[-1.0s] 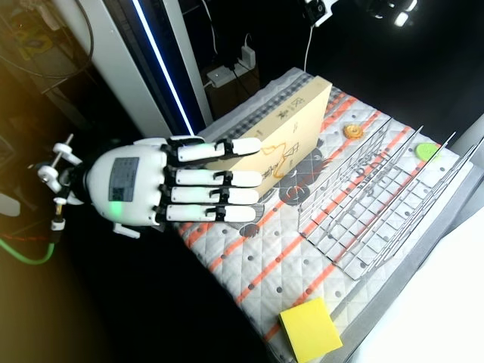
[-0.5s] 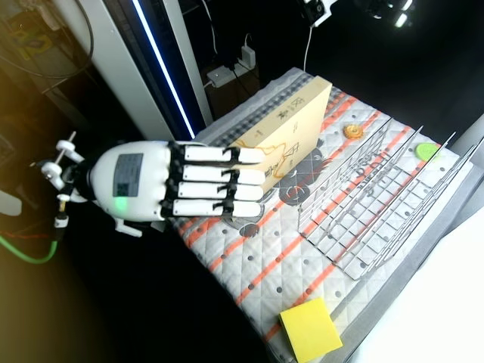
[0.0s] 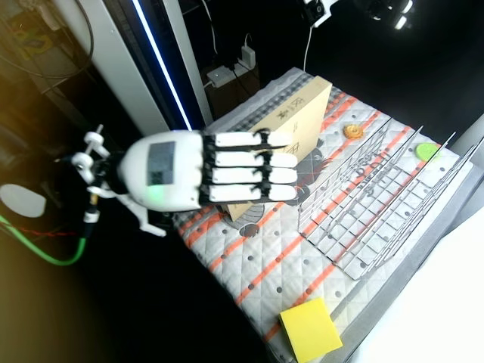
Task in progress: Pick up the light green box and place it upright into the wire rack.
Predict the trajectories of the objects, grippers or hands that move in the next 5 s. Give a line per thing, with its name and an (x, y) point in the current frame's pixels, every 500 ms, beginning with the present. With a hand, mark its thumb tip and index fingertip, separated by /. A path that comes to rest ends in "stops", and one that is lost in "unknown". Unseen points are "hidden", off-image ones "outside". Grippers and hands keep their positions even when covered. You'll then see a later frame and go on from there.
pale flat cardboard box: (271, 150) (273, 150) (270, 149) (288, 131) (303, 110) (332, 108) (352, 123) (358, 136) (360, 141) (363, 145) (361, 165)
white five-fingered robot hand: (227, 154)/(292, 138) (240, 160)/(306, 154) (244, 154)/(275, 157) (253, 136)/(293, 134) (266, 106)/(309, 97) (297, 100)/(343, 89) (325, 116)/(370, 109) (337, 130)/(380, 125) (340, 133)/(386, 131) (342, 136)/(391, 136) (295, 119)/(380, 117)

